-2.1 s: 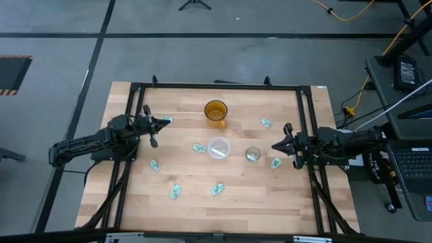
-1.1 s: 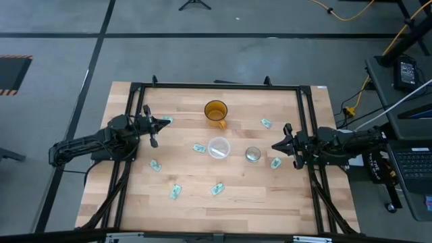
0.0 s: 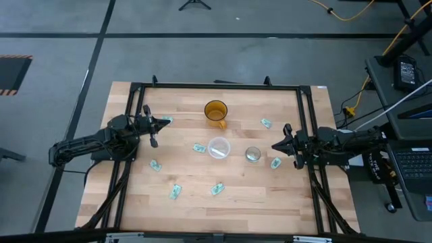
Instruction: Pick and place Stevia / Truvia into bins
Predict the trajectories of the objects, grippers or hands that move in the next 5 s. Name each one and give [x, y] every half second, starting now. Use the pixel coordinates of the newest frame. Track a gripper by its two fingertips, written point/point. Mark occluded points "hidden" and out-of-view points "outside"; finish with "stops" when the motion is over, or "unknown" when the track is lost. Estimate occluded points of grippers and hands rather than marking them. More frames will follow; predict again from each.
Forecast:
robot's left gripper: [170, 122]/[170, 122] [170, 122]/[170, 122] [171, 126]/[171, 126] [175, 121]/[175, 121] [182, 119]/[182, 119] [186, 118]/[186, 118] stops
robot's right gripper: [273, 148]/[272, 147] [272, 146]/[272, 145] [270, 136]/[270, 135] [269, 125]/[269, 124] [271, 120]/[271, 120] [273, 125]/[273, 125] [266, 127]/[267, 126] [267, 124]/[271, 122] stops

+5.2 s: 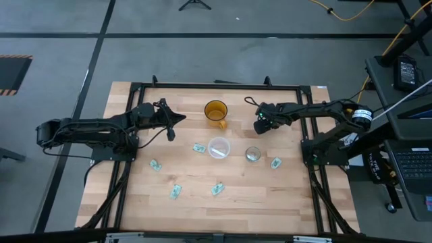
teal sweetener packet: hidden hidden hidden hidden hidden [253, 135] [254, 146] [254, 155] stops
robot's right gripper: [266, 126]/[272, 124] [267, 127]/[272, 126] [272, 127]/[272, 127] [266, 123]/[266, 123] [256, 125]/[256, 125] [255, 141]/[255, 141] [257, 155]/[257, 155] [258, 158]/[258, 158] [255, 154]/[255, 154] stops

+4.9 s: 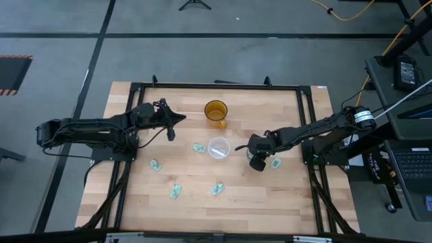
robot's left gripper: [186, 117]/[186, 117] [186, 117]/[186, 117] [186, 117]/[186, 117] [186, 117]/[186, 117] [186, 119]/[187, 119] [180, 123]/[180, 123] [172, 110]/[175, 113] [160, 108]/[166, 111] [158, 112]/[164, 114] stops
robot's right gripper: [255, 155]/[256, 153] [255, 157]/[257, 153] [254, 154]/[255, 150] [262, 151]/[262, 149] [257, 149]/[258, 148] [244, 144]/[244, 143] [238, 138]/[238, 138] [238, 138]/[239, 138] [232, 128]/[232, 128] [233, 120]/[233, 120] [232, 120]/[233, 119]

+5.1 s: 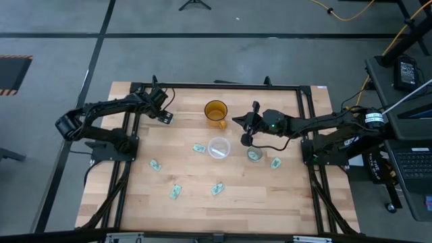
teal sweetener packet: [167, 119] hidden hidden hidden [172, 118] [174, 119] [176, 121] [182, 126] [186, 128] hidden hidden
robot's left gripper: [158, 114]/[164, 117] [161, 118]/[167, 121] [164, 118]/[166, 120] [166, 121]/[167, 121] [172, 117]/[172, 117] [173, 117]/[173, 118] [173, 120]/[173, 120] [180, 123]/[180, 123] [193, 135]/[193, 135] [207, 137]/[207, 137] [216, 141]/[216, 141]

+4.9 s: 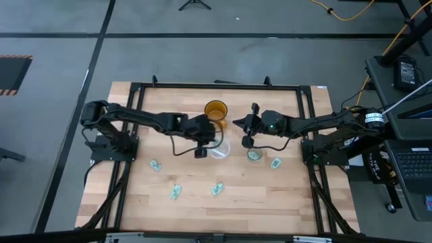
robot's left gripper: [214, 140]/[214, 140] [218, 144]/[218, 144] [218, 146]/[217, 147] [218, 142]/[218, 146] [212, 138]/[211, 141] [206, 144]/[206, 148] [200, 147]/[200, 151] [202, 149]/[203, 157] [202, 147]/[203, 155] [202, 148]/[203, 154] [202, 152]/[202, 153]

